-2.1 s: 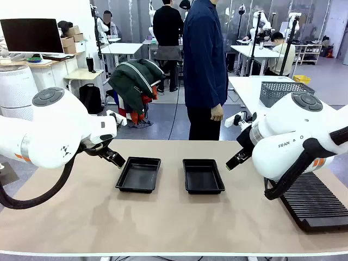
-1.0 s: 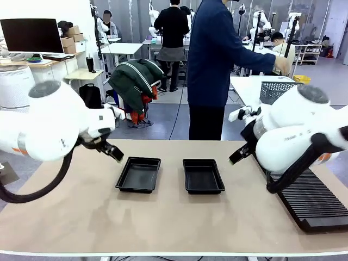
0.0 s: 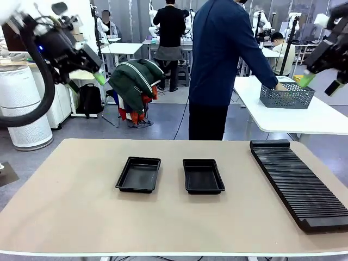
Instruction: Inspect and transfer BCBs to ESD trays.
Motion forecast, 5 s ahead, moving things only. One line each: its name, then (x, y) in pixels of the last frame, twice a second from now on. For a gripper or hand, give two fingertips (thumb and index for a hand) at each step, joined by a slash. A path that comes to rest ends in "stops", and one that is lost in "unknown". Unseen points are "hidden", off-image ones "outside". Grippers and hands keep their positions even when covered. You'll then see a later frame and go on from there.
green circuit board: hidden hidden hidden hidden (270, 44) (270, 46) (270, 50) (269, 54) (269, 53) (269, 55) (266, 62)
hand on the left: (286, 92)/(287, 97) (295, 86)/(293, 91) (288, 59)/(289, 62) (276, 59)/(277, 62) (264, 67)/(263, 70) (254, 71)/(254, 75) (258, 65)/(259, 68) (264, 56)/(266, 59) (265, 52)/(268, 55) (268, 53)/(271, 58) (267, 63)/(269, 67)
hand on the right: outside outside outside outside (265, 47)/(278, 34) (264, 49)/(278, 37) (263, 51)/(275, 46) (261, 54)/(268, 56) (260, 52)/(266, 52) (260, 53)/(266, 53) (258, 57)/(263, 57)
robot's left gripper: (103, 86)/(80, 93) (94, 69)/(71, 80) (90, 62)/(67, 78) (91, 61)/(67, 78) (89, 58)/(65, 74) (80, 45)/(53, 59) (77, 44)/(49, 57) stops
robot's right gripper: (324, 96)/(300, 88) outside/(328, 68) outside/(336, 58) outside/(334, 60) outside/(336, 56) outside/(342, 50) outside/(345, 46) stops

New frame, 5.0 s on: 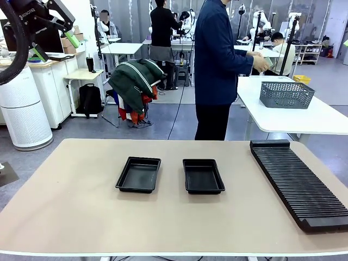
green circuit board: (266, 62) (270, 57) (268, 55) (266, 54) (245, 76) (254, 95) (290, 140) (293, 164) stops
hand on the left: (267, 63)/(269, 67) (271, 54)/(273, 60) (270, 55)/(271, 62) (269, 55)/(269, 63) (240, 72)/(241, 81) (216, 96)/(216, 104) (193, 110)/(191, 113) (187, 110)/(184, 115) (188, 111)/(185, 115) (190, 117)/(187, 121) (210, 114)/(209, 118)
hand on the right: (258, 57)/(263, 57) outside outside (255, 55)/(260, 51) (247, 71)/(251, 73) (258, 90)/(263, 91) (290, 130)/(296, 135) (291, 155)/(296, 160) (293, 158)/(297, 164) (267, 128)/(273, 132) (243, 110)/(246, 113)

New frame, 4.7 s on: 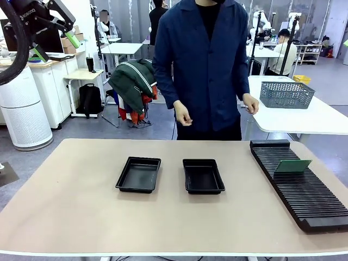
hand on the left: (191, 121)/(189, 125) (223, 109)/(222, 113) (259, 83)/(257, 86) (283, 74)/(279, 78) (285, 86)/(283, 91) (290, 86)/(289, 92) (296, 78)/(296, 84) (295, 72)/(294, 79) (282, 71)/(281, 77) (269, 70)/(268, 75) (261, 69)/(260, 74)
hand on the right: (251, 110)/(254, 114) (239, 110)/(241, 113) outside outside outside outside outside outside outside outside (272, 58)/(286, 48)
robot's right gripper: outside/(347, 48) outside/(347, 48) outside outside (325, 120)/(337, 132) (308, 135)/(322, 150) (298, 141)/(309, 158) (294, 148)/(304, 166) (292, 152)/(301, 169) (290, 153)/(298, 170) (290, 153)/(298, 170)

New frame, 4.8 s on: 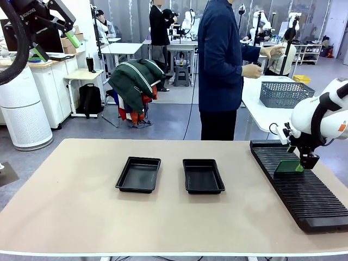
green circuit board: (293, 166) (293, 166) (293, 166) (293, 166) (292, 165) (292, 165) (294, 163) (301, 152) (321, 130) (328, 120) (332, 114)
hand on the left: (261, 69)/(260, 73) (262, 70)/(261, 74) (267, 66)/(266, 71) (277, 60)/(276, 65) (281, 59)/(280, 63) (283, 59)/(282, 64) (283, 60)/(282, 64) (284, 61)/(284, 65) (286, 61)/(287, 66) (285, 60)/(288, 63) (284, 59)/(288, 59)
hand on the right: (270, 58)/(284, 47) (274, 59)/(288, 49) (276, 59)/(289, 51) (274, 57)/(284, 55) (271, 57)/(279, 55) (272, 57)/(279, 55) (272, 57)/(279, 55) (273, 57)/(280, 55) (273, 58)/(280, 55) (275, 58)/(284, 55) (278, 58)/(289, 55)
robot's right gripper: (290, 153)/(298, 170) (290, 154)/(297, 170) (291, 159)/(295, 168) (293, 164)/(294, 166) (293, 166)/(294, 167) (293, 166)/(294, 167) (295, 164)/(295, 164) (302, 154)/(302, 155) (324, 131)/(324, 131) (336, 115)/(336, 115) (337, 114)/(338, 114)

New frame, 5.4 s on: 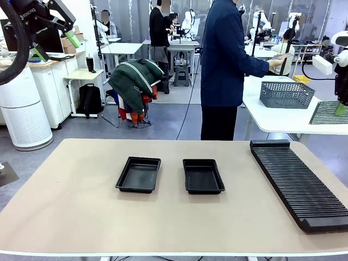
green circuit board: (333, 113) (333, 113) (290, 125) (237, 138) (197, 149) (162, 159) (140, 165) (135, 170) (134, 173) stops
hand on the left: (284, 59)/(288, 58) (266, 52)/(270, 58) (263, 61)/(265, 66) (256, 65)/(258, 71) (256, 65)/(257, 71) outside (263, 62)/(264, 66) (266, 63)/(269, 66) outside outside outside
hand on the right: (279, 58)/(290, 54) (259, 55)/(269, 50) (267, 73)/(276, 73) outside outside outside outside outside outside outside outside
robot's right gripper: (337, 114)/(337, 114) (336, 114)/(337, 114) (294, 125)/(294, 126) (236, 142)/(236, 141) (193, 151)/(193, 151) (156, 160)/(156, 160) (139, 165)/(138, 164) (136, 170)/(135, 169) (136, 172)/(136, 171) stops

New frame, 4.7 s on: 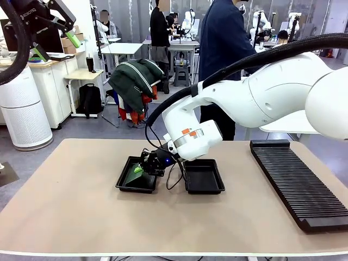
green circuit board: (134, 173) (137, 175) (140, 177) (141, 178) stops
robot's right gripper: (136, 171)/(136, 171) (137, 173)/(134, 170) (144, 174)/(136, 168) (159, 168)/(144, 163) (166, 157)/(143, 153) (177, 153)/(153, 150) stops

